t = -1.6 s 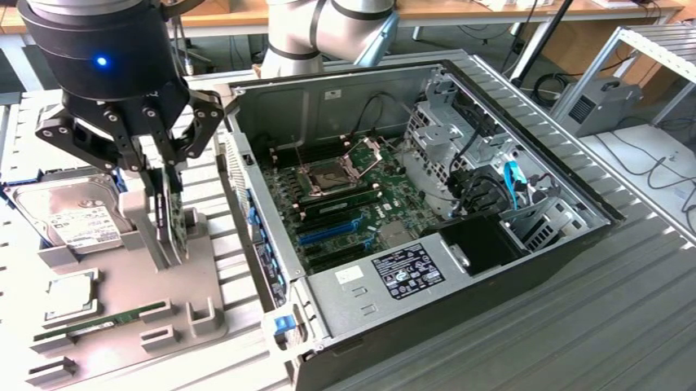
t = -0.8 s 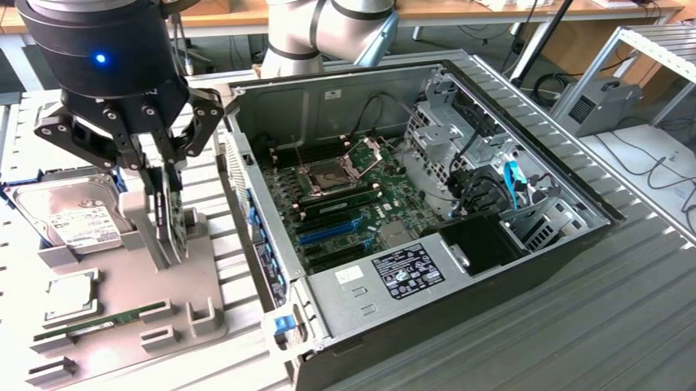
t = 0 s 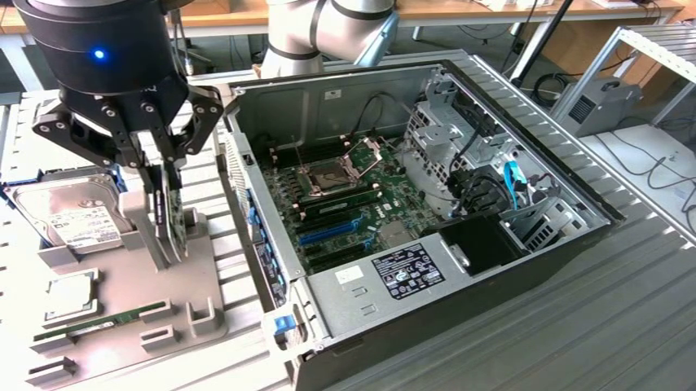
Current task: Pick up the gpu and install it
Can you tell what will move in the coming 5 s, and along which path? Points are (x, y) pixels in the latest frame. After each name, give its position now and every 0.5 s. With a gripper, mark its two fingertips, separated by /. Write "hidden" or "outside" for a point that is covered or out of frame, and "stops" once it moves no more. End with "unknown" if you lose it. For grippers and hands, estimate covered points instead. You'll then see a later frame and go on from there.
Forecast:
graphics card: (166, 203) (166, 202) (165, 201) (165, 199) (164, 198) (164, 197) (163, 195) (163, 194) stops
gripper: (175, 184)/(157, 187) (175, 183)/(156, 186) (174, 181)/(156, 184) (174, 180)/(155, 183) (173, 178)/(155, 182) (173, 177)/(154, 180) (172, 176)/(154, 179) (172, 174)/(153, 177) stops

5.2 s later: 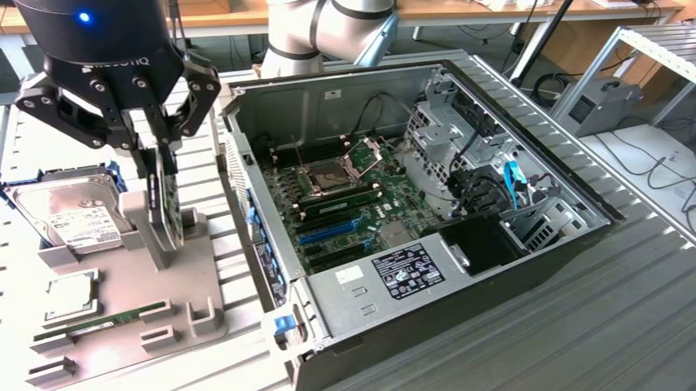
graphics card: (162, 189) (162, 188) (161, 186) (161, 183) (161, 181) (160, 179) (160, 177) (159, 175) (159, 174) (162, 173) (167, 172)
gripper: (170, 169)/(151, 172) (170, 167)/(150, 170) (169, 165)/(150, 168) (168, 162)/(148, 165) (167, 160)/(148, 163) (166, 157)/(147, 160) (165, 154)/(145, 157) (165, 153)/(145, 156) (165, 153)/(145, 156) (170, 152)/(150, 155) (174, 151)/(154, 154)

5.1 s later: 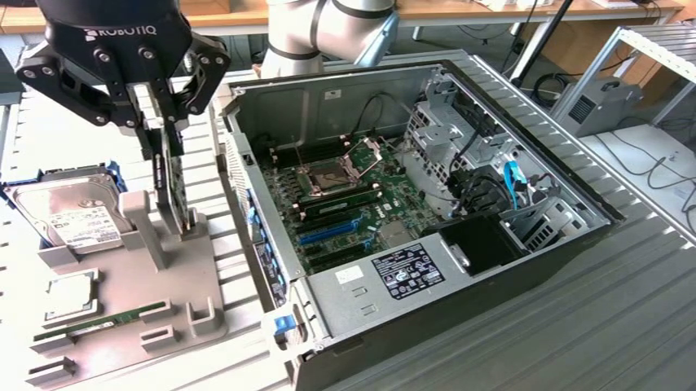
graphics card: (169, 172) (188, 167) (207, 163) (221, 160) (234, 158) (247, 156) (251, 155) (255, 154) (257, 154) stops
gripper: (176, 151)/(156, 154) (183, 149)/(163, 152) (208, 145)/(189, 148) (237, 140)/(219, 142) (249, 137)/(232, 140) (252, 137)/(235, 139) (256, 136)/(239, 139) (259, 136)/(242, 138) (261, 135)/(245, 138) stops

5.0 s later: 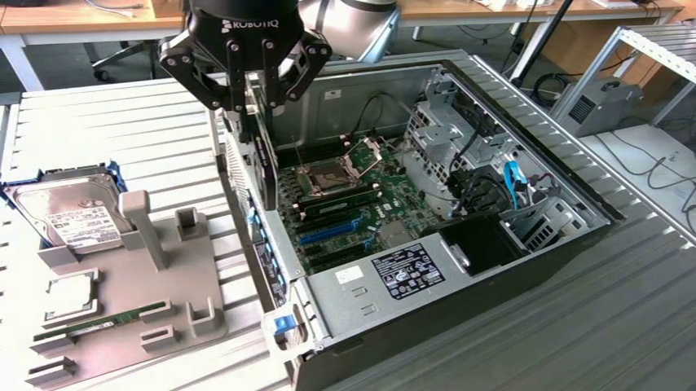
graphics card: (261, 153) (263, 153) (266, 153) (272, 152) (277, 151) (282, 151) (286, 150) (290, 150) (294, 150) (298, 150) (301, 149)
gripper: (266, 134)/(249, 137) (268, 134)/(251, 136) (270, 134)/(254, 136) (275, 133)/(259, 135) (280, 132)/(264, 134) (286, 131)/(270, 133) (290, 131)/(274, 133) (294, 130)/(278, 132) (298, 129)/(282, 131) (302, 128)/(286, 131) (305, 128)/(290, 131)

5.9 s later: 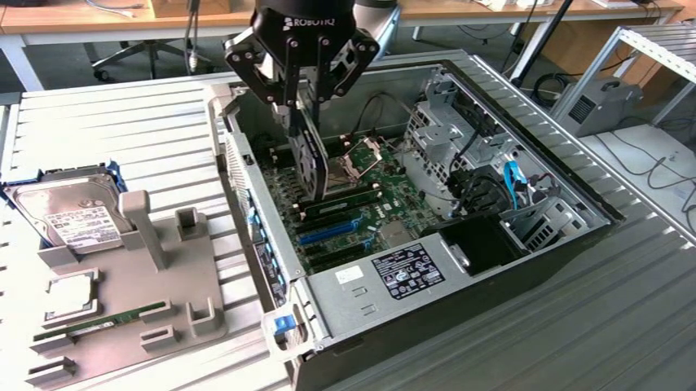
graphics card: (308, 149) (311, 149) (315, 149) (318, 149) (321, 149) (323, 149) (325, 149) (328, 150) (330, 150) stops
gripper: (310, 128)/(295, 131) (313, 128)/(298, 131) (317, 129)/(302, 131) (320, 129)/(305, 131) (322, 129)/(307, 131) (324, 129)/(309, 132) (326, 130)/(312, 132) (329, 130)/(314, 133) (331, 131)/(317, 133) stops

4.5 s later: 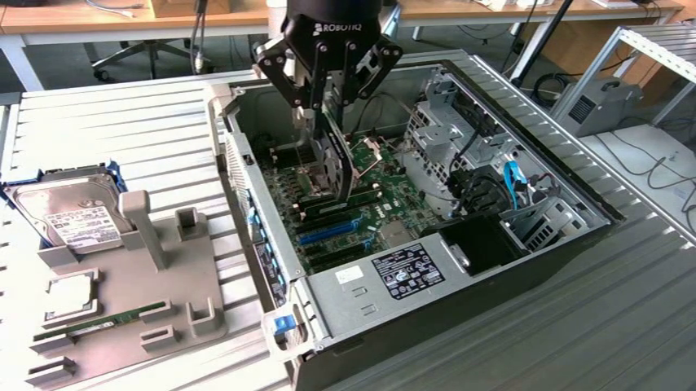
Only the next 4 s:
graphics card: (333, 151) (335, 151) (337, 151) (340, 152) (343, 153) (346, 153) (350, 154) (355, 155) (358, 155)
gripper: (333, 131)/(319, 134) (335, 132)/(320, 134) (337, 132)/(322, 135) (339, 133)/(324, 136) (341, 134)/(326, 136) (345, 135)/(331, 137) (350, 136)/(336, 138) (354, 137)/(340, 139) (358, 137)/(344, 139)

